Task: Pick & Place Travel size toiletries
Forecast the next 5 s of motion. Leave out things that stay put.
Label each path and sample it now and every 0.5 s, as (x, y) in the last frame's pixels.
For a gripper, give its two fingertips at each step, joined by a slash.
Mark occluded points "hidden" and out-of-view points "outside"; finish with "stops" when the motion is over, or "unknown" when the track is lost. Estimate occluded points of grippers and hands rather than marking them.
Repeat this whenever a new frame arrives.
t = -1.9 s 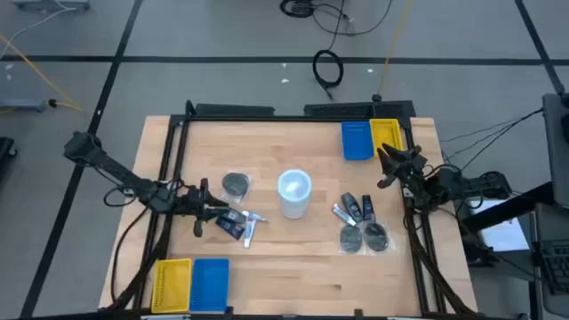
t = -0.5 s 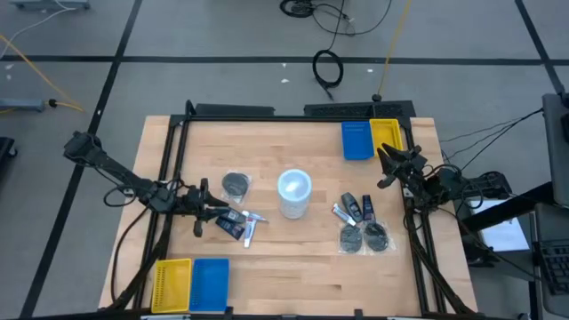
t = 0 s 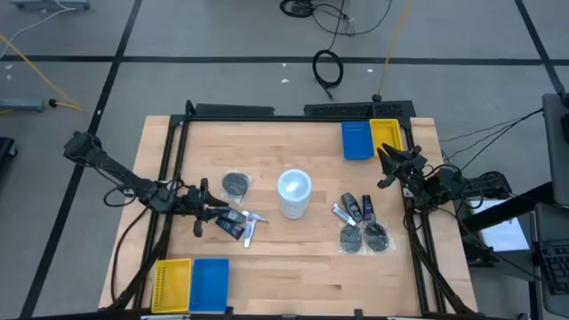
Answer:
robot's left gripper: (229, 207)/(229, 212) (229, 195)/(229, 201) (224, 177)/(225, 182) (224, 167)/(225, 171) (224, 169)/(224, 173) stops
robot's right gripper: (373, 152)/(377, 148) (373, 152)/(378, 148) (373, 157)/(374, 153) (337, 179)/(339, 175) (337, 201)/(340, 197) (344, 206)/(348, 203) (346, 210)/(354, 201) (345, 208)/(354, 198) (344, 204)/(353, 194) (345, 207)/(354, 198) (347, 208)/(356, 199)

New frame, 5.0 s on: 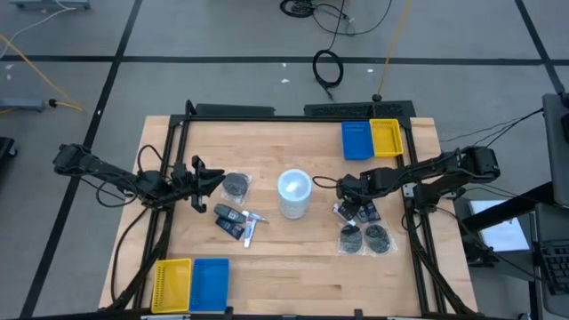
dark gray bottle: (357, 208) (357, 205) (345, 194) (325, 179) (311, 182) (307, 196) (308, 197) (301, 199) stops
robot's left gripper: (225, 172)/(225, 177) (225, 172)/(225, 177) (225, 172)/(225, 176) (227, 174)/(227, 179) (252, 189)/(252, 194) (281, 207)/(280, 214) (289, 198)/(288, 218) (297, 196)/(297, 218) (304, 198)/(304, 219) (304, 202)/(304, 214) (304, 203)/(304, 215)
robot's right gripper: (347, 208)/(356, 199) (345, 205)/(351, 198) (331, 185)/(337, 177) (314, 173)/(318, 163) (299, 183)/(300, 170) (299, 201)/(299, 186) (300, 202)/(301, 187) (290, 203)/(291, 188) (289, 206)/(290, 191) stops

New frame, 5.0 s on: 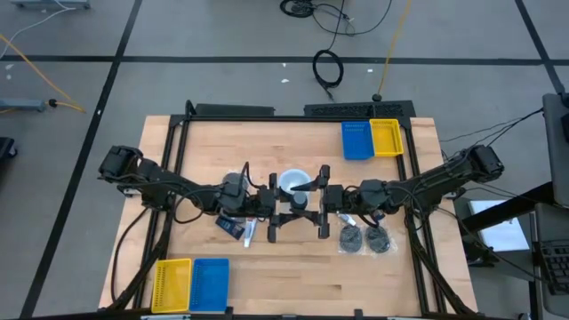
dark gray bottle: (299, 203) (287, 204) (242, 220) (209, 253) (196, 258) (182, 264) (174, 267) (174, 269) (175, 272) (175, 280) (174, 287)
robot's left gripper: (304, 203)/(304, 215) (288, 201)/(289, 213) (243, 220)/(244, 232) (208, 261)/(208, 271) (181, 279)/(185, 287) (166, 282)/(172, 288) (159, 274)/(166, 280) (155, 273)/(162, 281) (158, 280)/(164, 288) (156, 278)/(168, 292) (173, 273)/(180, 285)

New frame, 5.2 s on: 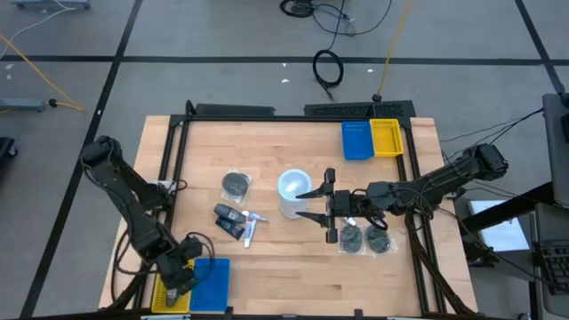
robot's left gripper: (182, 269)/(188, 280) (203, 242)/(207, 253) (217, 209)/(217, 222) (217, 201)/(217, 213) (220, 203)/(219, 215) (220, 203)/(218, 215) (228, 204)/(225, 216) (234, 208)/(231, 219) (236, 205)/(234, 219) (242, 212)/(239, 224) (239, 215)/(236, 225)

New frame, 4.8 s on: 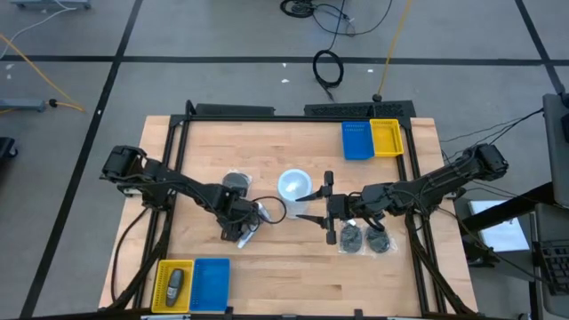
dark gray bottle: hidden (233, 214) (222, 223) (210, 234) (196, 251) (181, 268) (176, 278) (178, 282) (182, 284) stops
robot's left gripper: (239, 215)/(237, 225) (235, 212)/(234, 223) (218, 220)/(217, 232) (199, 242)/(198, 253) (168, 264)/(170, 274) (160, 273)/(164, 283) (155, 280)/(161, 291) (160, 278)/(167, 290) (166, 275)/(173, 289) (187, 265)/(192, 276) (211, 237)/(209, 251)

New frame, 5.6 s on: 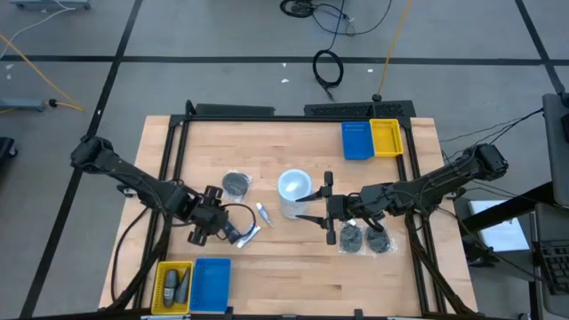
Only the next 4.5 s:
navy blue tube: (229, 229) (229, 229) (229, 229) (229, 229) (230, 228) (234, 224) (238, 220) (247, 207) (254, 201) (266, 198)
robot's left gripper: (220, 212)/(215, 225) (220, 211)/(215, 224) (221, 213)/(215, 224) (224, 215)/(217, 226) (223, 217)/(217, 226) (221, 219)/(218, 224) (226, 212)/(225, 218) (244, 204)/(243, 211) (257, 199)/(256, 207) (274, 196)/(274, 205)

